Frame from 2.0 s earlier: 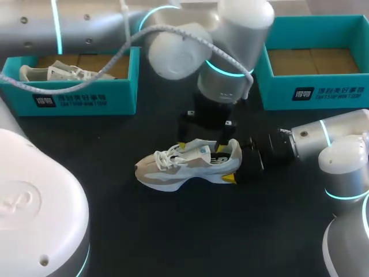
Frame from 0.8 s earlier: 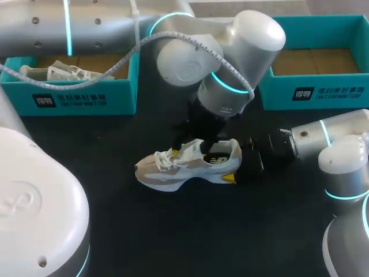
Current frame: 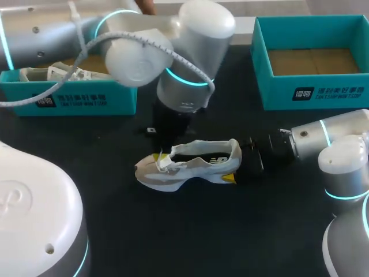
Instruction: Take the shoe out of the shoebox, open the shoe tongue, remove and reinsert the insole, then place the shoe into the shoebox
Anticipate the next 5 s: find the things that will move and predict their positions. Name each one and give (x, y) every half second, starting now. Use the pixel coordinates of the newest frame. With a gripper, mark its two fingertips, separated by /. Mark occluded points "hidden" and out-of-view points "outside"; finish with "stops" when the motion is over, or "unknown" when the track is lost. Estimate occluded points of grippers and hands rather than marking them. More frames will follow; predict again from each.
robot's left gripper: (157, 160)/(158, 160) (135, 171)/(144, 171) (118, 170)/(148, 169) (121, 143)/(152, 151) (142, 113)/(166, 128) (182, 112)/(185, 116) (207, 133)/(207, 134) (213, 155)/(212, 156) (216, 154)/(216, 154) (213, 156)/(213, 156) (210, 159)/(210, 159)

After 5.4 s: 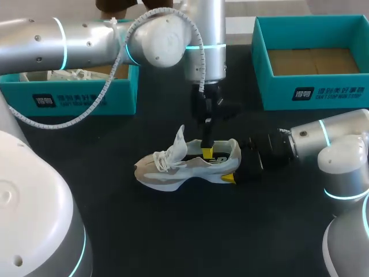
robot's left gripper: (208, 160)/(208, 160) (209, 165)/(209, 166) (203, 169)/(203, 169) (209, 166)/(207, 173) (212, 163)/(208, 174) (210, 161)/(207, 174) (210, 164)/(207, 177) (208, 170)/(207, 176) (204, 166)/(204, 167) (199, 157)/(199, 158) (198, 152)/(198, 153)

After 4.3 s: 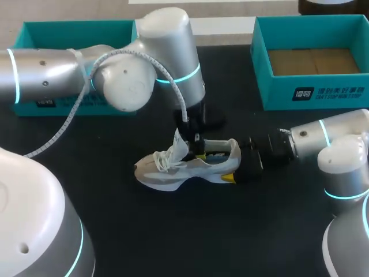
blue and black insole: (191, 162) (192, 160) (193, 158) (196, 158) (197, 157) stops
robot's left gripper: (202, 160)/(202, 161) (198, 153)/(198, 154) (200, 151)/(200, 151) (206, 153)/(206, 153) (209, 155)/(209, 155) (210, 153)/(210, 153) (215, 149)/(214, 154) (207, 143)/(204, 166) (206, 145)/(204, 170) stops

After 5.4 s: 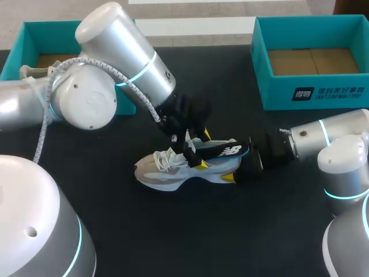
blue and black insole: (199, 158) (199, 158) (199, 158) (199, 158) (199, 158) (199, 157) (198, 156) (210, 151) (219, 141) (231, 127) (242, 102)
robot's left gripper: (206, 145)/(204, 170) (215, 138)/(214, 168) (221, 146)/(221, 176) (224, 149)/(225, 173) (222, 146)/(223, 167) (219, 149)/(220, 164) (218, 156)/(218, 158) (226, 149)/(227, 150) (234, 133)/(235, 135) (247, 116)/(247, 117) (255, 88)/(256, 89)

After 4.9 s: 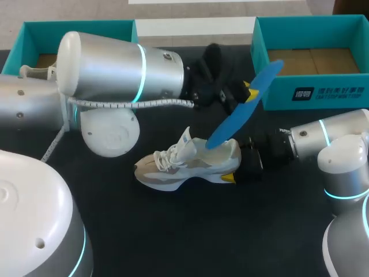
blue and black insole: (243, 106) (236, 83) (220, 65) (213, 53) (212, 48) (211, 49) (211, 57) (205, 65) (212, 82) (216, 93) (216, 96)
robot's left gripper: (255, 95)/(255, 96) (246, 63)/(246, 63) (227, 41)/(227, 41) (210, 30)/(210, 30) (210, 27)/(210, 28) (209, 28)/(209, 29) (208, 24)/(208, 23) (205, 31)/(205, 30) (210, 49)/(210, 48) (219, 58)/(218, 57) (216, 60)/(216, 59)

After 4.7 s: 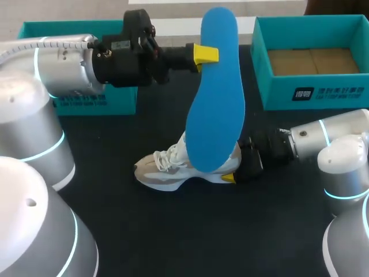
robot's right gripper: (221, 179)/(219, 157) (221, 179)/(219, 157) (221, 180)/(219, 156) (226, 179)/(224, 155) (231, 167)/(229, 142) (228, 166)/(228, 140) (225, 160)/(223, 133) (217, 158)/(215, 133) (211, 156)/(209, 133) (206, 157)/(205, 150) (206, 158)/(206, 157)

